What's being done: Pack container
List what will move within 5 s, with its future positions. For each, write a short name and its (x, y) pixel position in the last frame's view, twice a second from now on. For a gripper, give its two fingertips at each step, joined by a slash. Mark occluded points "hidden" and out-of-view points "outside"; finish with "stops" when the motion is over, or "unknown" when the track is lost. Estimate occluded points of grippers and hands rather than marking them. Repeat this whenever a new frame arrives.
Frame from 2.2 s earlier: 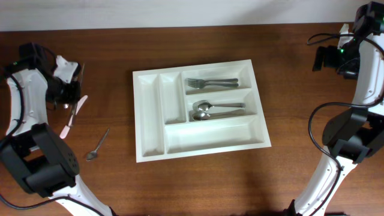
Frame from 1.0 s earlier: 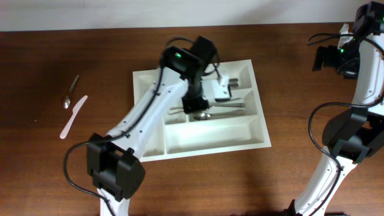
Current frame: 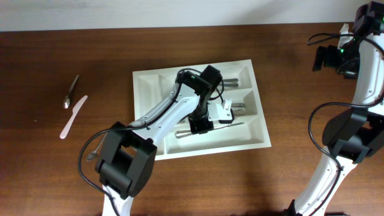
robot's left gripper: (206, 129)/(206, 132) (204, 131)/(205, 138) (204, 128)/(206, 140) (211, 91)/(215, 105) (114, 62)/(129, 68) (66, 73)/(84, 75) (68, 87)/(85, 87) (55, 90)/(73, 89) (62, 95)/(78, 93) (65, 94)/(77, 93) (69, 95)/(77, 95)

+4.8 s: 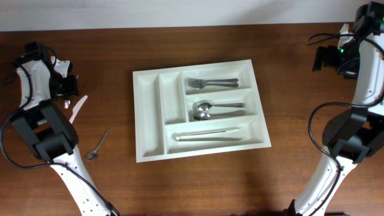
small metal teaspoon: (71, 92) (71, 91) (75, 79) (85, 68) (125, 69) (149, 71) (156, 70) (159, 69) (155, 79) (149, 102) (148, 108)
robot's left gripper: (67, 96)/(79, 94) (73, 95)/(73, 95) (77, 96)/(77, 96) (86, 68)/(86, 68) (130, 72)/(130, 72) (150, 75)/(150, 75) (157, 71)/(157, 71) (162, 71)/(162, 71) (152, 70)/(152, 70) (146, 109)/(146, 109) (146, 113)/(146, 113)

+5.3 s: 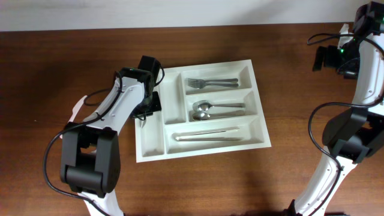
robot's left gripper: (146, 114)/(146, 114) (146, 113)/(146, 113) (135, 112)/(162, 109) (131, 102)/(160, 99) (92, 109)/(124, 107) (57, 121)/(89, 117) (59, 118)/(87, 115) (72, 131)/(97, 129) (63, 125)/(90, 126) (58, 113)/(84, 117) (66, 118)/(90, 121)

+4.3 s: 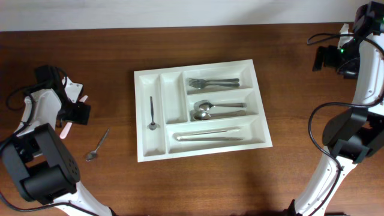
pink plastic knife: (74, 116) (74, 116) (75, 117) (82, 118) (83, 118) (84, 112) (92, 101) (113, 92) (139, 88) (163, 87) (170, 96)
robot's left gripper: (59, 116)/(86, 120) (60, 116)/(86, 120) (72, 119)/(94, 122) (82, 120)/(86, 120) (84, 120)/(86, 120) (83, 114)/(85, 114) (91, 100)/(94, 100) (112, 94)/(114, 94) (137, 86)/(140, 87) (163, 87)/(165, 86) (170, 96)/(172, 95)

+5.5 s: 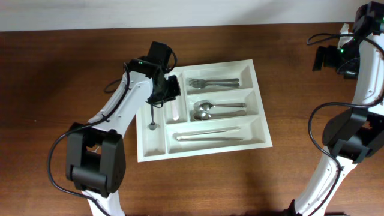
robot's left gripper: (172, 98)/(174, 97) (170, 104)/(178, 102) (165, 103)/(184, 98) (143, 88)/(165, 83) (108, 110)/(135, 111) (101, 138)/(127, 135) (91, 140)/(116, 138) (81, 155)/(106, 151) (87, 155)/(106, 152) (89, 157)/(105, 148) (92, 162)/(104, 149)

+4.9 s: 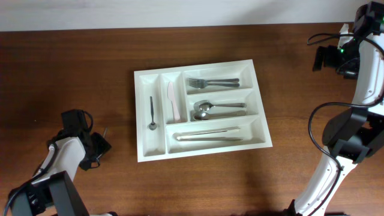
small metal teaspoon: (100, 145) (96, 143) hidden hidden (106, 109) (143, 108) (147, 109) (149, 112) stops
robot's left gripper: (92, 162)/(105, 150) (97, 156)/(99, 154) (99, 151)/(100, 150) (94, 139)/(94, 138) (106, 128)/(107, 127) (142, 122)/(143, 122) (145, 123)/(145, 123) (145, 122)/(146, 122) (141, 121)/(150, 119) (131, 111)/(144, 109) (59, 115)/(87, 102)

